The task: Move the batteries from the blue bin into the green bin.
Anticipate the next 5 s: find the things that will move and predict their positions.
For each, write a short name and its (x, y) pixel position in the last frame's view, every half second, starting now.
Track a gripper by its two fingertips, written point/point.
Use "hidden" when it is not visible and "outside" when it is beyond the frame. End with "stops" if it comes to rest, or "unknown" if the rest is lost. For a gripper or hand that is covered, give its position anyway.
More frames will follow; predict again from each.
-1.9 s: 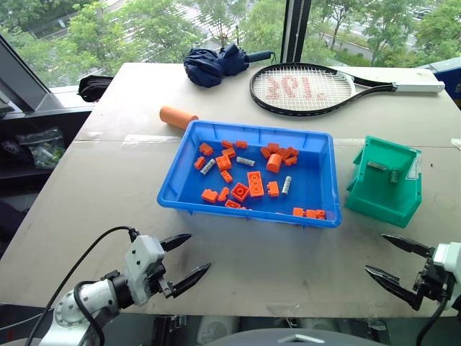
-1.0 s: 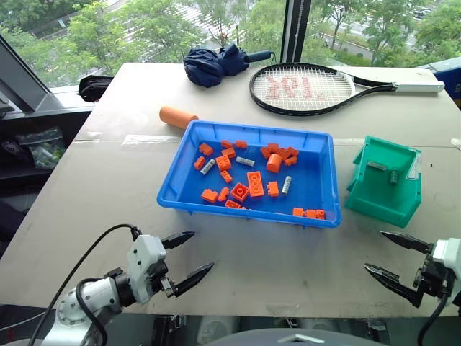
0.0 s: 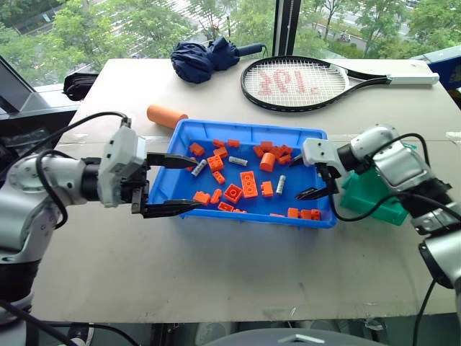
grey battery: (281, 185) (277, 186) (280, 188) (331, 163) (371, 164) (376, 174) (375, 174) (374, 173) (376, 176) (376, 180) (377, 185)
left gripper: (198, 163)/(203, 204) (193, 162)/(201, 205) (192, 160)/(203, 204) (229, 144)/(237, 188) (269, 125)/(275, 169) (249, 122)/(258, 162) (212, 128)/(225, 165) (174, 133)/(191, 167) (171, 133)/(190, 165) (193, 130)/(211, 162) (215, 128)/(232, 158)
right gripper: (288, 165)/(295, 197) (282, 174)/(286, 193) (284, 181)/(286, 190) (336, 159)/(335, 169) (389, 150)/(380, 166) (384, 136)/(366, 165) (324, 142)/(314, 163) (263, 149)/(262, 161) (259, 148)/(257, 160) (308, 145)/(296, 162) (357, 141)/(334, 164)

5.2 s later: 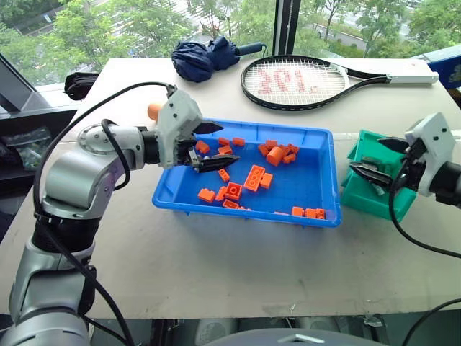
grey battery: (202, 165) (203, 165) (203, 164) (203, 162) (203, 163) (204, 167) hidden hidden (202, 200) stops
left gripper: (223, 128)/(240, 157) (215, 138)/(233, 165) (211, 152)/(227, 178) (209, 152)/(225, 175) (212, 151)/(227, 172) (214, 157)/(232, 179) (208, 165)/(225, 191) (197, 174)/(212, 197) (200, 175)/(202, 205) (205, 167)/(197, 194) (203, 178)/(198, 197)
right gripper: (377, 140)/(349, 164) (350, 141)/(326, 171) (336, 145)/(315, 177) (332, 147)/(311, 180) (332, 147)/(310, 180) (332, 149)/(310, 182) (330, 151)/(311, 185) (328, 156)/(311, 191) (325, 156)/(310, 193) stops

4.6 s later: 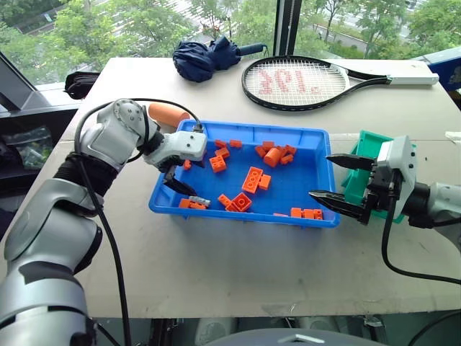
grey battery: (200, 201) (202, 199) (204, 196) (215, 185) (246, 167) (262, 175) (278, 183) (288, 188) (289, 189) (296, 186) (327, 181)
left gripper: (205, 167)/(197, 195) (203, 181)/(198, 197) (202, 192)/(199, 199) (212, 182)/(210, 189) (241, 165)/(242, 172) (242, 155)/(242, 173) (242, 145)/(241, 173) (231, 149)/(229, 184) (221, 153)/(223, 191) (224, 150)/(227, 190) (250, 133)/(254, 174)
right gripper: (325, 157)/(308, 192) (324, 158)/(308, 194) (323, 159)/(308, 195) (325, 158)/(309, 194) (327, 156)/(311, 192) (322, 157)/(306, 190) (317, 157)/(300, 188) (302, 163)/(287, 188) (293, 176)/(285, 190) (299, 178)/(291, 186) (350, 162)/(330, 173)

